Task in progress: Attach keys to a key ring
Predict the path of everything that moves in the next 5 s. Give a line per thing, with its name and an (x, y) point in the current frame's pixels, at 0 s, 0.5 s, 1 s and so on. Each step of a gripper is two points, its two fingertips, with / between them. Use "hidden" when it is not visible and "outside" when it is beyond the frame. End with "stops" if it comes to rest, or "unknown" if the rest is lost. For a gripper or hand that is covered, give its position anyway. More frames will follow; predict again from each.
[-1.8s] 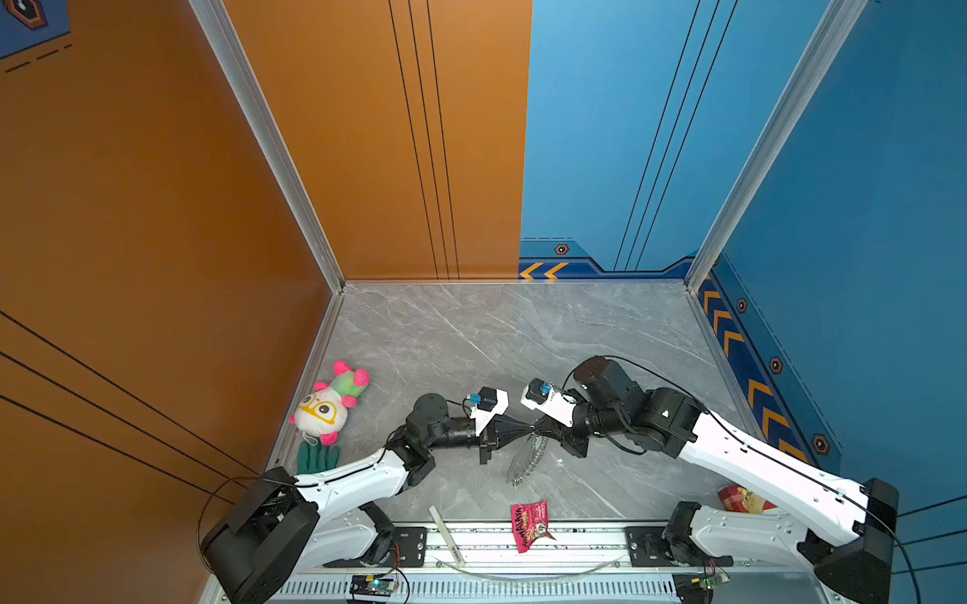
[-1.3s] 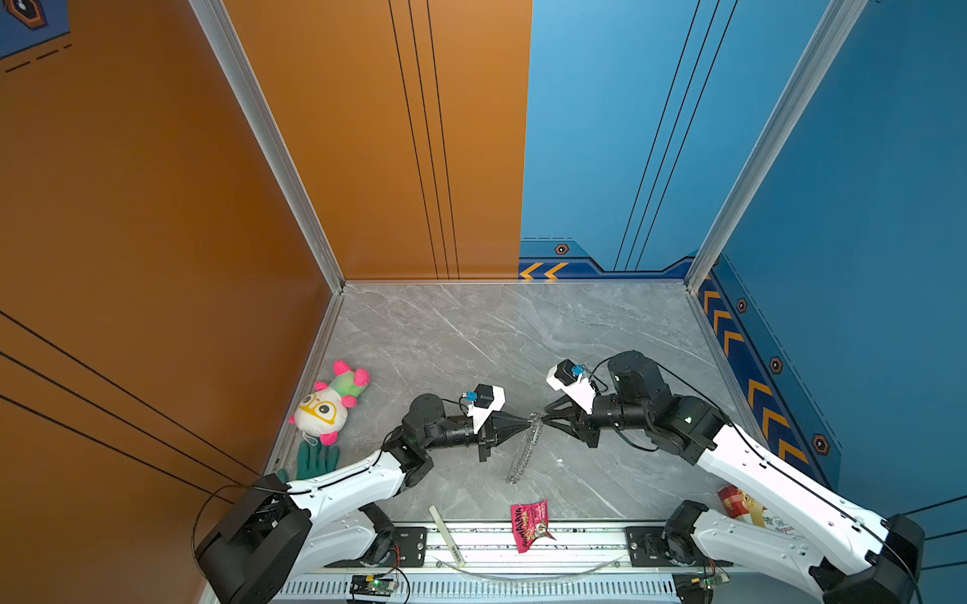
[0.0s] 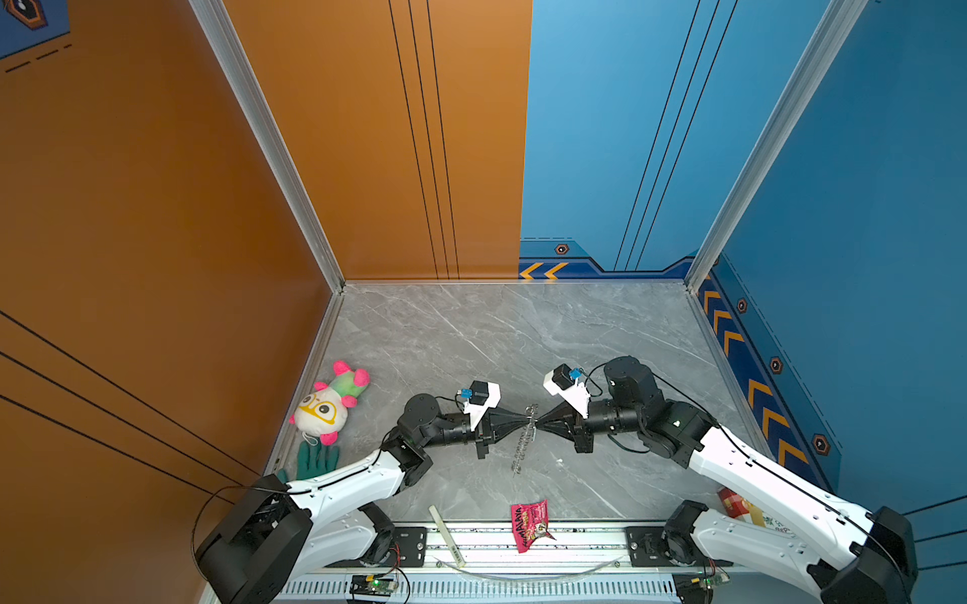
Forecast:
small silver key: (535, 421) (533, 423) (531, 423) (528, 421) (528, 416) (529, 410) stops
robot's right gripper: (536, 425)/(537, 424) (536, 427)/(536, 427) (532, 427)/(532, 427) (529, 423)/(529, 423) (529, 418)/(530, 416) (539, 404)/(543, 398) (535, 411)/(541, 401) (536, 412)/(544, 399) (533, 417)/(544, 399) (533, 410)/(544, 395) (531, 406)/(543, 394)

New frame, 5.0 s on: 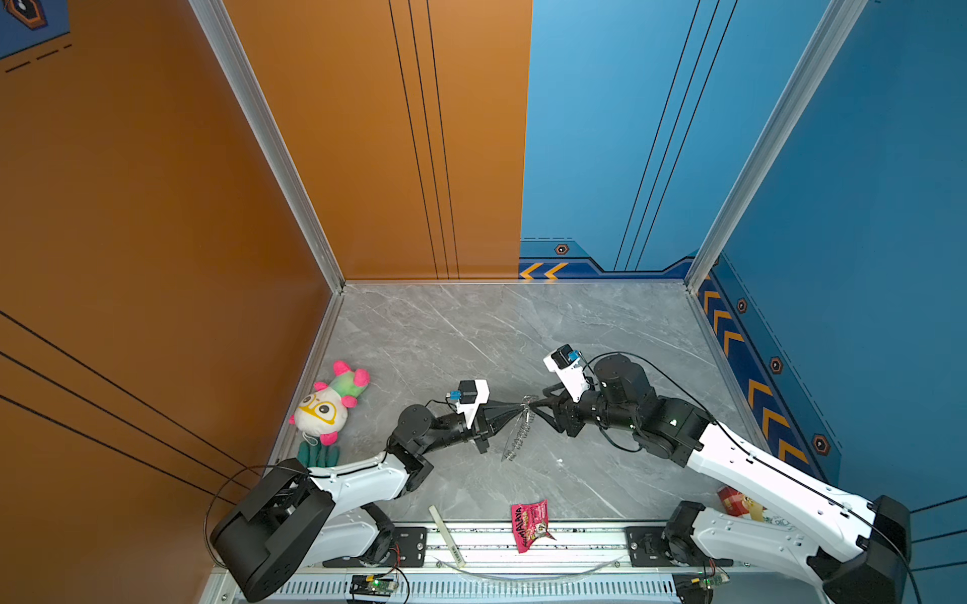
small silver key: (530, 403) (527, 405) (527, 409) (527, 410) (525, 408) (523, 410) (523, 411) (523, 412) (525, 415) (527, 418) (528, 424)
robot's right gripper: (531, 406)/(543, 394) (528, 406)/(541, 396) (535, 392)/(551, 386) (533, 397)/(550, 393) (528, 403)/(545, 399) (525, 407)/(542, 403) (524, 409)/(542, 404) (523, 410)/(541, 405) (545, 393)/(561, 386) (532, 407)/(535, 397) (528, 410)/(530, 403)

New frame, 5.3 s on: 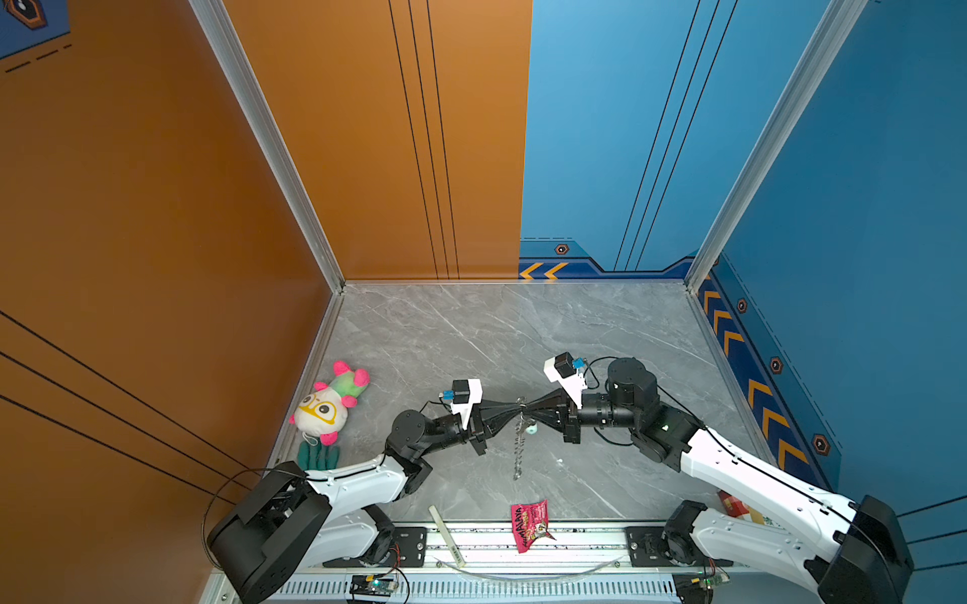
metal key ring plate: (520, 439) (524, 436) (526, 454) (535, 464) (534, 453) (532, 447) (530, 443) (529, 442) (524, 440) (517, 435) (530, 441)
robot's left gripper: (522, 408)/(522, 408) (523, 406)/(526, 417) (532, 431)/(533, 435) (535, 436)/(535, 437) (533, 430)/(534, 430) (530, 420)/(530, 421) (527, 417)/(527, 417) stops
robot's right gripper: (523, 412)/(523, 411) (529, 416)/(529, 416) (535, 433)/(535, 433) (538, 439)/(538, 439) (538, 431)/(540, 423) (536, 426)/(537, 420) (535, 422)/(536, 419) (535, 421)/(535, 420) (530, 419)/(530, 419) (527, 421)/(528, 420) (538, 406)/(540, 401)

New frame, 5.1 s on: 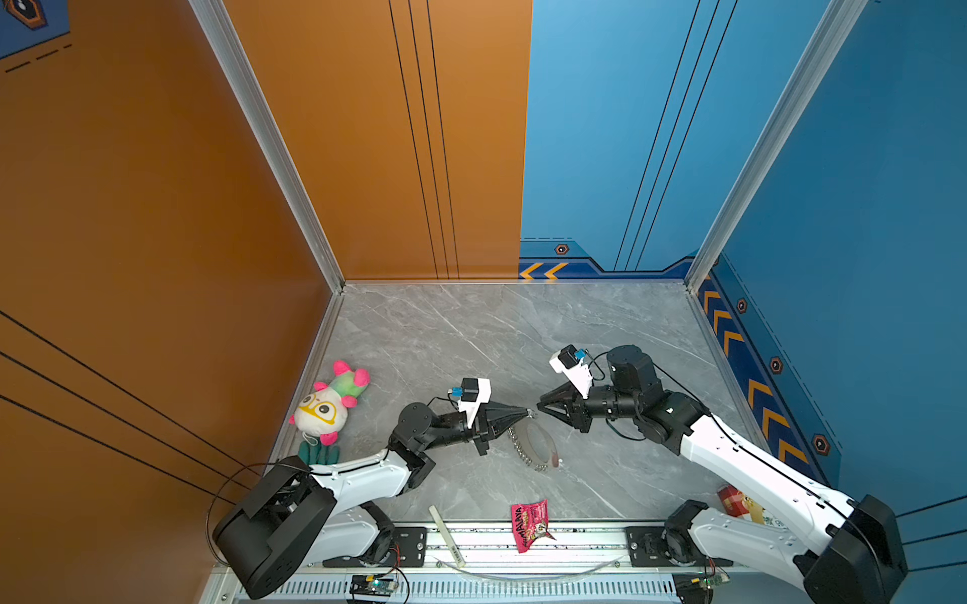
metal key ring plate: (533, 442) (524, 433) (517, 412) (512, 402) (512, 401) (515, 406) (516, 413) (517, 420) (506, 423) (527, 407) (535, 402)
small silver key: (532, 412) (530, 417) (526, 393) (514, 379) (512, 379) (511, 382) (502, 390) (493, 398) (479, 405) (499, 391) (509, 384)
robot's left gripper: (527, 412)/(527, 413) (527, 410)/(527, 411) (518, 391)/(518, 391) (509, 379)/(509, 379) (507, 377)/(507, 377) (506, 373)/(506, 373) (470, 355)/(489, 357) (433, 364)/(458, 361) (408, 377)/(444, 372) stops
robot's right gripper: (539, 406)/(541, 400) (542, 411)/(548, 399) (527, 433)/(540, 411) (505, 429)/(523, 409) (515, 411)/(525, 403) (519, 403)/(519, 403) (538, 398)/(538, 398) (536, 407)/(537, 407) (508, 409)/(508, 408) (532, 389)/(533, 389) (554, 392)/(562, 390)

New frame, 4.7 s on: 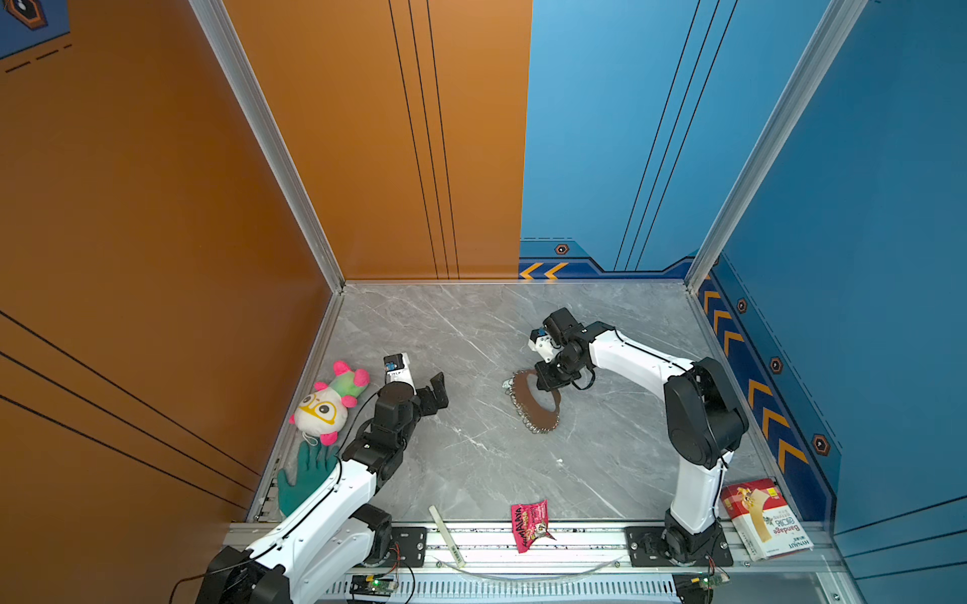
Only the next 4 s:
robot's left gripper: (405, 381)/(441, 375) (400, 381)/(437, 375) (387, 370)/(427, 365) (386, 352)/(428, 353) (375, 363)/(414, 363) (369, 370)/(407, 369) (375, 366)/(411, 364) stops
robot's right gripper: (539, 387)/(543, 386) (568, 386)/(579, 383) (615, 359)/(630, 358) (638, 354)/(655, 355) (643, 356)/(668, 358) (637, 368)/(663, 368) (625, 370)/(652, 369) (628, 361)/(665, 365) (629, 361)/(667, 365)

